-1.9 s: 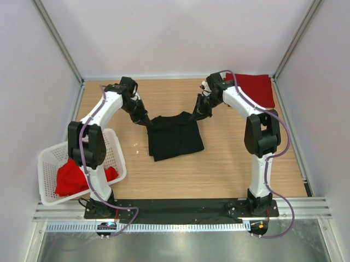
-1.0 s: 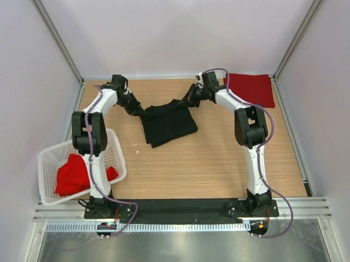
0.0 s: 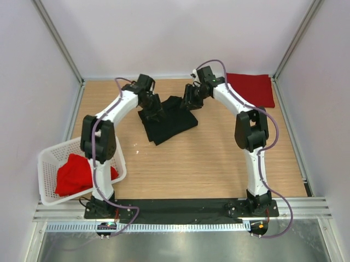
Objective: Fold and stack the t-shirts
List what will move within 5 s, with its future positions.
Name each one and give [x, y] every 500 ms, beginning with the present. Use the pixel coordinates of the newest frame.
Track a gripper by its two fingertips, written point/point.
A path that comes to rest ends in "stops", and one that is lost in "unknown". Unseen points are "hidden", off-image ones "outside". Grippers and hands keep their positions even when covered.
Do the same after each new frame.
black t-shirt: [168, 120] [170, 123] [186, 154] [189, 159] [189, 159] [179, 156] [174, 154] stops
robot's left gripper: [159, 120]/[165, 117] [161, 136]/[167, 135] [163, 164]/[170, 164] [170, 154]/[178, 152] [175, 168]/[178, 167] [164, 154]/[166, 154] [154, 138]/[163, 137] [174, 138]/[183, 134] [179, 145]/[187, 141] stops
robot's right gripper: [180, 108]/[187, 110] [181, 127]/[188, 127] [198, 166]/[205, 167] [203, 144]/[215, 145] [194, 136]/[204, 138] [195, 150]/[203, 153] [191, 141]/[198, 145] [193, 140]/[193, 141] [191, 144]/[191, 144] stops

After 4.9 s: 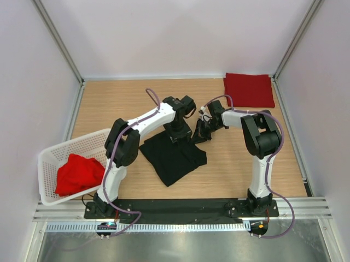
robot's left gripper: [179, 146]/[187, 141] [179, 145]/[187, 141] [183, 143]/[183, 143] [185, 137]/[185, 137] [188, 131]/[188, 131] [189, 134]/[189, 134] [189, 135]/[194, 133] [173, 128]/[182, 127] [171, 137]/[174, 137] [166, 145]/[169, 144] [163, 146]/[167, 146]
robot's right gripper: [191, 144]/[191, 144] [191, 144]/[191, 144] [191, 144]/[191, 144] [191, 144]/[191, 144] [191, 144]/[191, 144] [191, 144]/[191, 144] [191, 144]/[191, 144] [196, 140]/[196, 140] [203, 134]/[203, 134] [200, 153]/[200, 153] [209, 158]/[209, 158]

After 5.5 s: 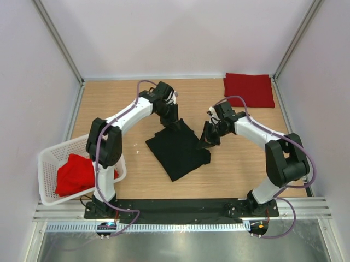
black t-shirt: [178, 149] [178, 149] [179, 151] [179, 151] [175, 147] [172, 142] stops
robot's left gripper: [178, 129]/[180, 129] [183, 127]/[185, 127] [181, 123]/[184, 122] [166, 122]/[172, 121] [166, 143]/[172, 142] [163, 129]/[169, 127] [163, 125]/[166, 123] [162, 125]/[164, 124] [157, 123]/[160, 121] [151, 148]/[152, 148] [156, 141]/[158, 141]
robot's right gripper: [197, 148]/[197, 148] [196, 157]/[196, 157] [203, 160]/[203, 160] [213, 165]/[213, 165] [206, 152]/[206, 152] [200, 121]/[200, 121] [189, 125]/[189, 125] [194, 129]/[194, 129] [191, 130]/[191, 130] [187, 161]/[187, 161] [180, 152]/[180, 152]

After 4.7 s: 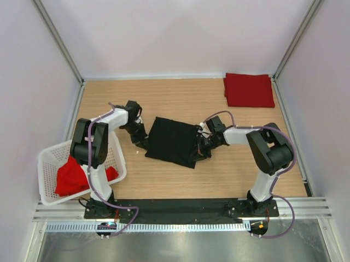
black t-shirt: [173, 142] [173, 142] [173, 144] [174, 145] [174, 145] [174, 144] [174, 140] [192, 123] [218, 102] [233, 89] [239, 82]
robot's left gripper: [148, 149]/[149, 149] [164, 149]/[166, 148] [156, 160]/[157, 159] [158, 144]/[163, 142] [154, 150]/[160, 148] [154, 150]/[160, 148] [154, 149]/[160, 146] [152, 148]/[157, 145] [152, 151]/[157, 148] stops
robot's right gripper: [189, 161]/[189, 161] [175, 154]/[175, 154] [189, 167]/[189, 167] [195, 145]/[211, 148] [195, 137]/[204, 141] [195, 137]/[204, 141] [195, 135]/[195, 135] [203, 99]/[203, 99] [227, 80]/[227, 80] [238, 70]/[238, 70] [241, 63]/[241, 63]

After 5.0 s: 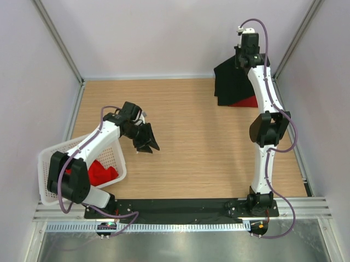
black t-shirt: [239, 82] [243, 81] [246, 80] [250, 80] [250, 82] [250, 85] [251, 87] [251, 89] stops
robot's right gripper: [241, 63]/[241, 63] [246, 63]/[246, 63] [250, 60]/[250, 60] [253, 60]/[254, 60] [254, 63]/[254, 63] [255, 65]/[255, 65] [260, 68]/[260, 68] [268, 77]/[269, 77] [268, 80]/[277, 81] [267, 72]/[282, 76] [234, 67]/[244, 70]

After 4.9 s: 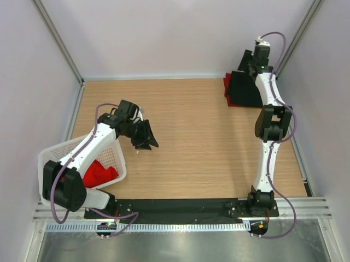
robot's left gripper: [152, 148]/[158, 145] [151, 150]/[157, 148] [151, 150]/[157, 147] [151, 149]/[157, 146] [152, 147]/[158, 144] [151, 147]/[157, 144] [152, 140]/[158, 137] [153, 141]/[158, 138] [153, 141]/[160, 138] [153, 136]/[160, 133] [150, 142]/[158, 138]
robot's right gripper: [240, 67]/[249, 69] [227, 78]/[236, 79] [231, 80]/[237, 80] [233, 79]/[233, 79] [233, 73]/[233, 73] [227, 81]/[230, 81] [239, 69]/[246, 72] [272, 78]/[272, 78] [271, 84]/[271, 84] [272, 80]/[273, 81] [228, 77]/[230, 79]

